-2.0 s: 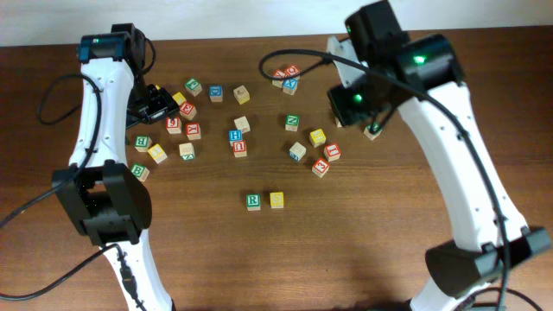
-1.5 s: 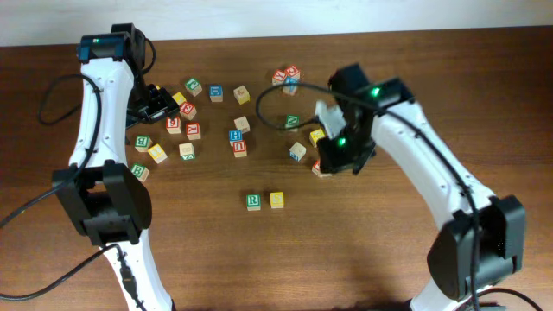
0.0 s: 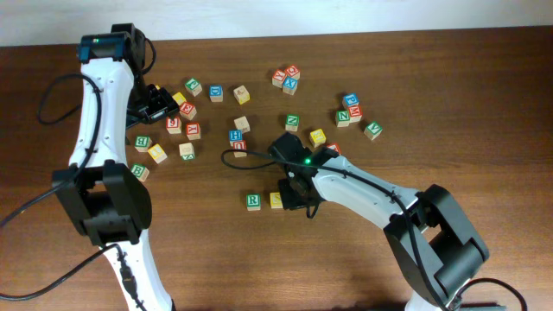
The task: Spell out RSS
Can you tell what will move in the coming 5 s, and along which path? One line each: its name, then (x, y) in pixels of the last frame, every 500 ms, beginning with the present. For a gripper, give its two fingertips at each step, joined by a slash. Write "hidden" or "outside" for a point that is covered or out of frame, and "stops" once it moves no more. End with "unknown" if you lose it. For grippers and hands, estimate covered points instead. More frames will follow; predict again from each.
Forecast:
robot's left gripper: (131, 142)/(170, 122) (131, 142)/(170, 122) (131, 142)/(170, 122) (131, 142)/(170, 122) (131, 142)/(170, 122) (156, 150)/(192, 129) (214, 151)/(245, 146) (201, 190)/(234, 186) (222, 195)/(222, 195) (234, 206)/(234, 206) (244, 208)/(244, 208)
robot's right gripper: (295, 202)/(303, 200) (292, 204)/(306, 202) (291, 203)/(306, 200) (296, 175)/(313, 172) (377, 153)/(422, 155) (385, 159)/(429, 166) (380, 178)/(414, 185) (369, 174)/(392, 179) (350, 183)/(350, 183) (334, 192)/(334, 192) (317, 197)/(317, 197)

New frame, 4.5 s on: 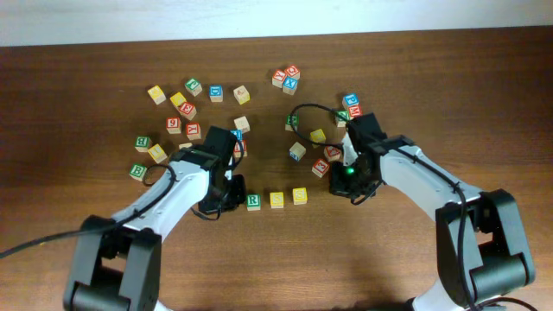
green R block: (253, 202) (255, 202) (258, 201) (264, 201) stops
robot's left gripper: (234, 206)/(234, 206) (244, 208)/(244, 208) (247, 206)/(247, 206) (252, 206)/(252, 206) (256, 204)/(256, 204) (255, 203)/(255, 203) (245, 203)/(245, 203) (233, 204)/(233, 204) stops
robot's right gripper: (334, 192)/(334, 192) (317, 197)/(317, 197) (314, 196)/(314, 196) (312, 196)/(312, 196) (307, 200)/(307, 200) (302, 200)/(302, 200) (313, 204)/(313, 204) (302, 169)/(302, 169) (288, 185)/(288, 185) (290, 189)/(290, 189) (288, 190)/(289, 190)

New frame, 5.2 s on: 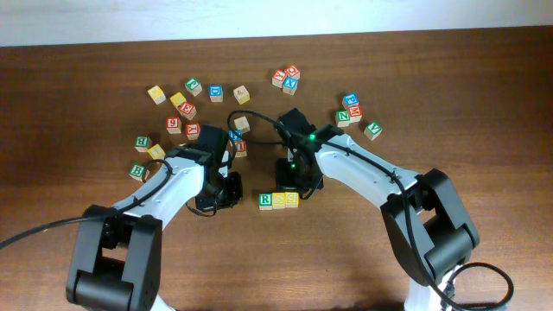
green R block: (265, 201) (265, 201) (265, 201) (266, 201) (267, 201) (262, 208) (260, 209) (260, 210) (260, 211) (263, 216) (265, 216)
robot's left gripper: (233, 203)/(233, 203) (233, 203)/(233, 203) (233, 202)/(233, 202) (237, 195)/(237, 195) (255, 197)/(255, 197) (258, 198)/(258, 198) (246, 202)/(246, 202) (248, 205)/(248, 205) (248, 212)/(248, 212) (252, 217)/(252, 217) (252, 223)/(252, 223)
robot's right gripper: (289, 190)/(289, 190) (289, 190)/(289, 190) (290, 189)/(290, 189) (321, 188)/(321, 188) (309, 200)/(309, 200) (297, 201)/(298, 201) (301, 204)/(301, 204) stops

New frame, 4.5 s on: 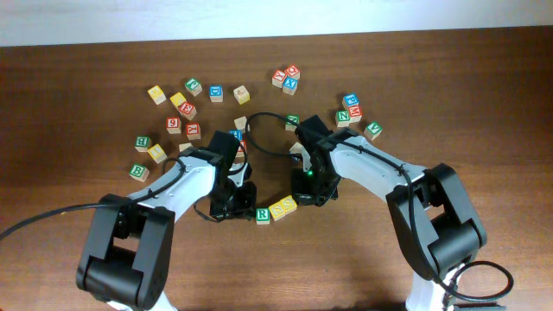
green R block: (263, 216) (265, 216) (266, 216) (266, 215) (266, 215) (266, 212) (266, 205) (265, 201) (265, 201) (265, 201) hidden
yellow S block: (276, 211) (277, 210) (277, 210) (277, 210) (278, 210) (278, 207) (278, 203) stops
robot's left gripper: (252, 217)/(252, 217) (252, 223)/(252, 223) (256, 222)/(256, 222) (253, 213)/(253, 213) (243, 227)/(243, 227) (257, 219)/(257, 219) (256, 209)/(256, 209) (256, 203)/(256, 203) (255, 203)/(255, 203) (242, 207)/(242, 207) (259, 213)/(259, 213)

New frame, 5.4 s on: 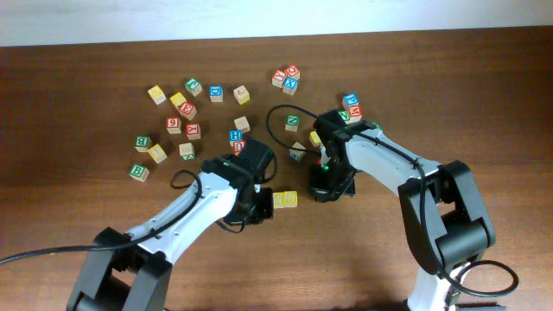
robot's left gripper: (260, 218)/(260, 218) (262, 216)/(262, 216) (266, 219)/(266, 219) (264, 217)/(264, 217) (265, 215)/(265, 215) (264, 222)/(264, 222) (238, 184)/(238, 184) (241, 193)/(241, 193) (252, 204)/(252, 204) (254, 203)/(254, 203) (250, 206)/(250, 206)
robot's right gripper: (319, 201)/(319, 201) (318, 199)/(318, 199) (318, 199)/(318, 199) (318, 199)/(318, 199) (318, 199)/(318, 199) (318, 199)/(318, 199) (313, 200)/(314, 200) (311, 198)/(312, 198) (305, 200)/(306, 200) stops

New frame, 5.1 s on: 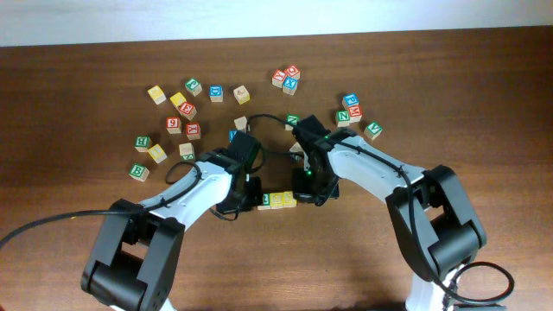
robot's left gripper: (248, 206)/(248, 206) (217, 182)/(217, 182) (176, 191)/(221, 179) stops
robot's right gripper: (305, 202)/(305, 202) (336, 193)/(341, 194) (322, 220)/(368, 215) (320, 217)/(367, 214) (332, 188)/(374, 194) (376, 185)/(416, 185) (383, 192)/(428, 186) (383, 188)/(427, 183) (395, 187)/(439, 187) stops

